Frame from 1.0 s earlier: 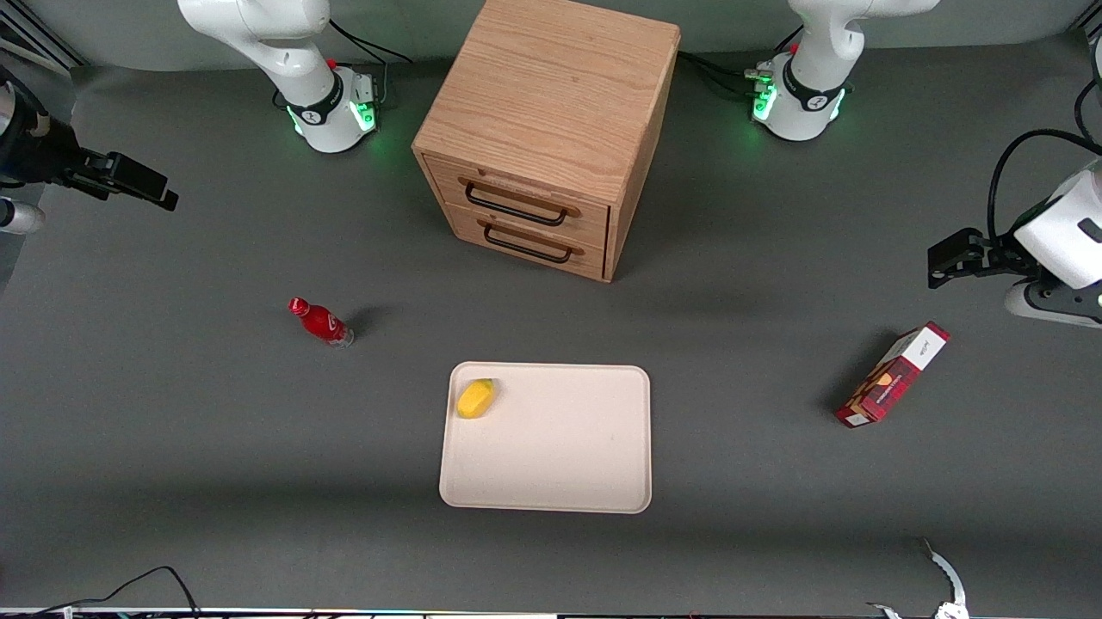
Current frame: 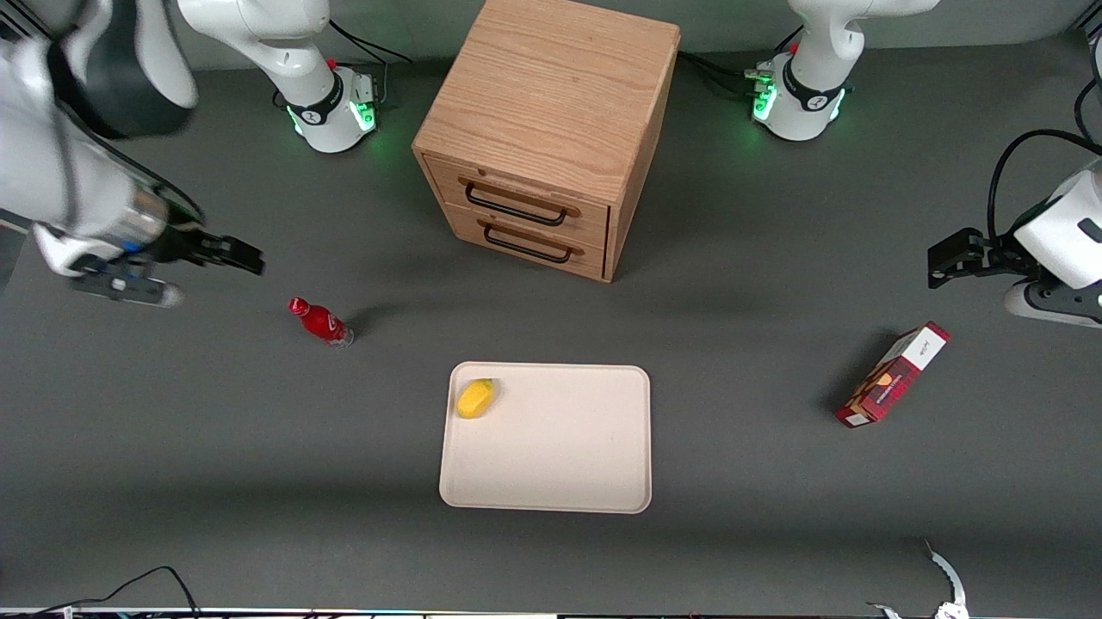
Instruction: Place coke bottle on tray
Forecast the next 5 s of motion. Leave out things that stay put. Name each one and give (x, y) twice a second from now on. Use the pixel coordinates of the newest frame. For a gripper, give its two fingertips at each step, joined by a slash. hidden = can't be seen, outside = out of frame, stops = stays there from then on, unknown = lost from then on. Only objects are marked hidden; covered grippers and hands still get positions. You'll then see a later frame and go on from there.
red coke bottle: (322, 323) (322, 323) (322, 323) (322, 323) (322, 323) (322, 322) (356, 352) (424, 413) (455, 444) stops
left gripper: (260, 272)/(262, 256) (325, 293)/(331, 279) (322, 310)/(329, 291) (315, 312)/(323, 295) (306, 311)/(313, 296) (295, 311)/(302, 297) (328, 346)/(335, 333) (406, 418)/(415, 404) (439, 444)/(447, 430) (428, 427)/(437, 413) (333, 343)/(341, 330)

